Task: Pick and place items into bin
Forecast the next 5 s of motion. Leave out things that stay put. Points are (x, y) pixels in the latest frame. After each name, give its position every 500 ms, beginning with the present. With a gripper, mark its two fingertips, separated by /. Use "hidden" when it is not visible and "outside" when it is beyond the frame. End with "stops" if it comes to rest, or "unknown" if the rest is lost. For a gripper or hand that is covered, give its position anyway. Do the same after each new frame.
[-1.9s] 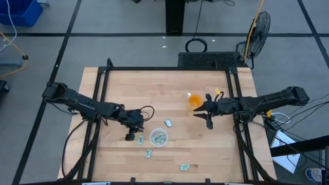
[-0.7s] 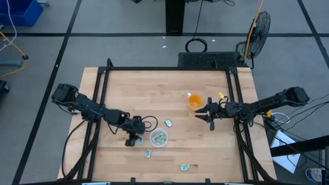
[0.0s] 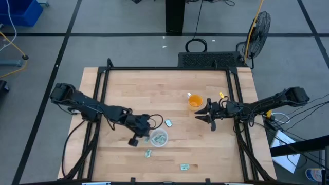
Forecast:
green wrapped candy: (147, 139) (154, 137) (157, 138) stops
pale blue wrapped candy: (168, 123) (168, 123) (168, 123) (168, 123) (168, 123) (168, 123) (169, 123) (168, 123) (166, 126) (161, 135) (157, 136)
robot's left gripper: (148, 136)/(148, 136) (155, 132)/(154, 132) (159, 132)/(158, 133) (160, 126)/(159, 129) (154, 115)/(153, 118) (152, 115)/(151, 118) (152, 114)/(151, 117) (152, 114)/(151, 117) (151, 114)/(151, 117) (151, 106)/(151, 109) (150, 108)/(150, 111)
robot's right gripper: (195, 116)/(194, 113) (195, 116)/(194, 113) (195, 112)/(195, 108) (193, 115)/(192, 111) (177, 122)/(176, 116) (170, 126)/(170, 120) (170, 127)/(169, 122) (170, 124)/(170, 121) (169, 124)/(169, 124) (160, 137)/(160, 136) (159, 140)/(159, 139)

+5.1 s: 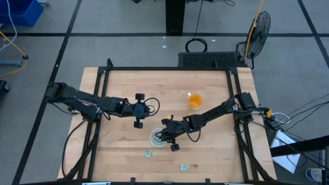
green wrapped candy: (148, 153) (148, 153) (148, 153) (148, 153) (148, 153) (148, 152) (149, 152) (151, 150) (152, 150) (150, 150) (152, 142)
robot's left gripper: (150, 108)/(150, 111) (150, 114)/(150, 117) (144, 138)/(143, 141) (147, 149)/(147, 152) (148, 148)/(148, 151) (148, 148)/(148, 149) (148, 150)/(148, 150) (148, 147)/(148, 148) (151, 146)/(150, 152) (148, 149)/(148, 149) (150, 138)/(150, 138)
robot's right gripper: (159, 140)/(159, 139) (160, 139)/(159, 134) (164, 134)/(162, 130) stops

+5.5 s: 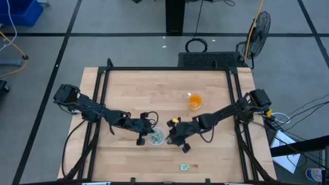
green wrapped candy: (185, 166) (185, 166) (185, 166) (185, 166) (185, 166) (184, 163) (174, 150) (161, 135) (157, 134) (155, 135) (154, 135)
robot's left gripper: (154, 131)/(154, 132) (157, 128)/(157, 130) (161, 125)/(160, 128) (160, 125)/(160, 128) (161, 126)/(160, 129) (161, 125)/(160, 128) (161, 123)/(161, 126) (155, 104)/(156, 107) (150, 102)/(151, 105) (150, 103)/(151, 105) (141, 99)/(142, 101)
robot's right gripper: (167, 142)/(165, 138) (180, 160)/(177, 156) (185, 171)/(179, 165) (181, 170)/(177, 164) (180, 165)/(178, 163) (180, 163)/(180, 163) (169, 152)/(169, 152) (154, 130)/(154, 130) (152, 133)/(152, 133) (151, 132)/(151, 129) (156, 127)/(155, 123)

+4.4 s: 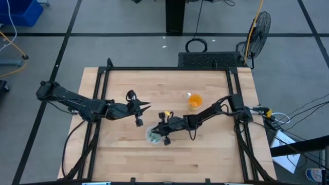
robot's left gripper: (150, 103)/(151, 105) (146, 101)/(147, 104) (121, 93)/(122, 96) (122, 97)/(122, 99) (125, 100)/(125, 102) (122, 100)/(122, 102) (128, 106)/(128, 108) stops
robot's right gripper: (151, 131)/(151, 130) (153, 130)/(152, 125) (176, 119)/(176, 114) (198, 118)/(197, 113) (204, 117)/(203, 113) (206, 117)/(205, 114) stops

